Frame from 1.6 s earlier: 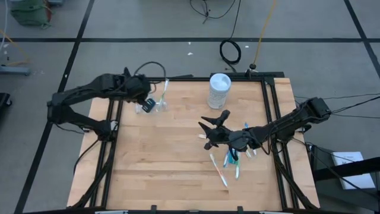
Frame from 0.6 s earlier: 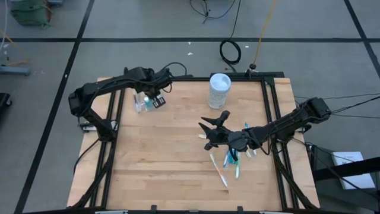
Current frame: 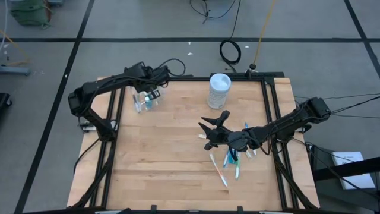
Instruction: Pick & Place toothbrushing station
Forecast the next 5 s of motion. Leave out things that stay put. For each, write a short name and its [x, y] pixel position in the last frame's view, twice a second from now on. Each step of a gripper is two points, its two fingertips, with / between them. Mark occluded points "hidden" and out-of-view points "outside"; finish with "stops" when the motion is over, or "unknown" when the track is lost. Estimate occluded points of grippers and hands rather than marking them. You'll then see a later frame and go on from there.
pale pink toothbrush: [216, 140] [216, 140] [216, 140] [216, 140] [216, 140] [216, 140] [208, 137] [189, 130] [150, 111] [144, 104] [144, 100]
robot's left gripper: [144, 77]/[148, 83] [145, 71]/[148, 78] [167, 83]/[170, 90] [196, 118]/[195, 126] [208, 134]/[207, 142] [202, 131]/[202, 137] [201, 136]/[201, 138] [183, 130]/[182, 131] [137, 112]/[137, 114] [130, 96]/[129, 98] [126, 86]/[124, 87]
robot's right gripper: [200, 122]/[202, 118] [200, 122]/[202, 118] [203, 122]/[205, 118] [211, 121]/[213, 117] stops

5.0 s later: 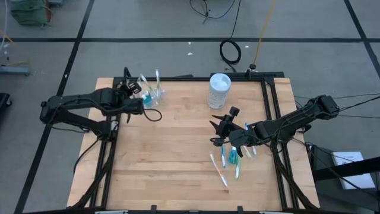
pale pink toothbrush: [144, 100] [144, 99] [145, 99] [146, 101] [145, 102] [142, 101] [136, 102] [134, 101] [134, 99] [134, 96] [135, 94]
robot's left gripper: [126, 86]/[124, 87] [126, 86]/[125, 87] [126, 85]/[124, 86] [131, 96]/[131, 98] [131, 108]/[132, 110] [127, 104]/[128, 105] [126, 111]/[127, 111] [125, 117]/[126, 117] [127, 117]/[129, 117] [126, 110]/[128, 110] [125, 101]/[127, 102]

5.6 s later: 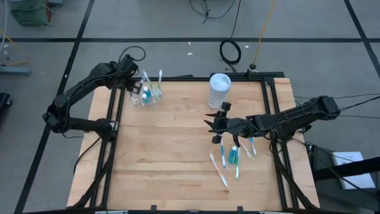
blue and white toothbrush: [223, 152] [223, 152] [223, 152] [223, 152] [223, 152] [223, 152] [222, 151] [218, 146] [199, 136] [186, 129] [184, 124]
green and white toothbrush: [238, 162] [238, 162] [238, 162] [238, 162] [238, 162] [238, 162] [241, 160] [256, 154] stops
small teal mouthwash bottle: [233, 155] [233, 155] [233, 155] [233, 155] [233, 155] [233, 155] [235, 155] [245, 153] stops
robot's left gripper: [124, 84]/[130, 86] [129, 75]/[134, 78] [138, 74]/[139, 75] [152, 90]/[153, 90] [154, 97]/[154, 98] [148, 97]/[149, 97] [148, 97]/[148, 97] [141, 92]/[142, 92] [151, 101]/[152, 102] [167, 120]/[167, 122] [179, 124]/[178, 133]
robot's right gripper: [205, 119]/[206, 115] [204, 119]/[206, 114] [203, 123]/[205, 118] [200, 130]/[201, 126] [217, 133]/[220, 130] [219, 136]/[222, 134] [223, 136]/[225, 134] [204, 132]/[205, 132] [192, 127]/[192, 127] [179, 121]/[180, 120] [178, 116]/[178, 116]

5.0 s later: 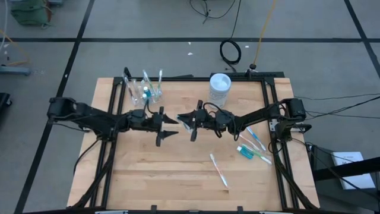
blue and white toothbrush: [184, 124] [183, 123] [185, 122] [183, 119] [166, 102] [156, 92] [151, 84] [152, 82] stops
robot's left gripper: [179, 124]/[178, 133] [186, 123]/[186, 130] [186, 123]/[186, 124] [184, 119]/[184, 120] [167, 99]/[167, 99] [150, 90]/[151, 90] [154, 87]/[155, 88] [153, 86]/[156, 88] [150, 69]/[156, 72] [164, 85]/[168, 89] [175, 107]/[177, 112]
robot's right gripper: [178, 116]/[178, 116] [178, 117]/[178, 116] [179, 119]/[179, 117] [181, 120]/[183, 115] [191, 120]/[193, 114] [193, 119]/[195, 114] [191, 111]/[193, 106] [192, 111]/[194, 105] [193, 112]/[195, 107] [195, 118]/[196, 113] [225, 127]/[227, 123]

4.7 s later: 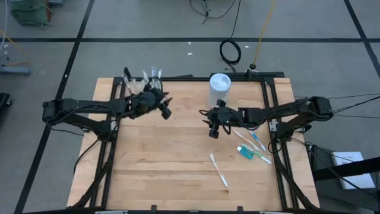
blue and white toothbrush: [255, 137] [255, 137] [255, 137] [249, 140] [244, 139] [238, 138] [235, 137] [228, 136] [215, 143] [190, 139] [187, 133]
pink and white toothbrush: [246, 140] [246, 140] [246, 140] [243, 143] [238, 144] [233, 145] stops
robot's left gripper: [169, 92]/[172, 97] [175, 109]/[177, 115] [175, 109]/[177, 115] [175, 107]/[177, 112] [175, 107]/[177, 112] [175, 107]/[177, 113] [175, 107]/[177, 113] [175, 107]/[177, 113] [175, 107]/[177, 112] [176, 118]/[178, 122] [176, 130]/[178, 134]
robot's right gripper: [203, 120]/[205, 115] [236, 129]/[240, 125] [247, 137]/[251, 134] [241, 140]/[244, 137] [226, 142]/[228, 138] [232, 138]/[234, 135] [233, 139]/[234, 137] [228, 136]/[228, 135] [213, 141]/[213, 141] [189, 142]/[189, 141] [181, 136]/[181, 135]

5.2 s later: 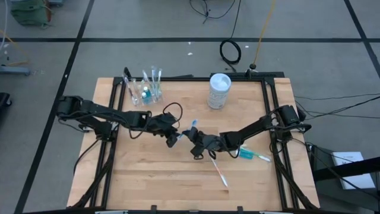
blue and white toothbrush: [187, 131] [189, 127] [189, 126] [189, 124] [183, 116] [165, 98] [142, 87] [124, 81] [125, 79] [130, 80] [131, 81]
robot's left gripper: [177, 131]/[180, 135] [183, 128]/[184, 132] [181, 129]/[183, 133] [183, 131]/[184, 132] [180, 123]/[180, 124] [162, 101]/[163, 102] [140, 91]/[141, 92] [127, 84]/[129, 84] [128, 83]/[130, 83] [133, 87]/[135, 87] [135, 87]/[137, 88]
robot's right gripper: [183, 131]/[183, 131] [185, 130]/[185, 130] [184, 129]/[184, 129] [183, 129]/[183, 128] [183, 130]/[182, 128] [183, 130]/[183, 127] [180, 135]/[180, 133] [177, 136]/[176, 134] [176, 133]/[175, 131] stops

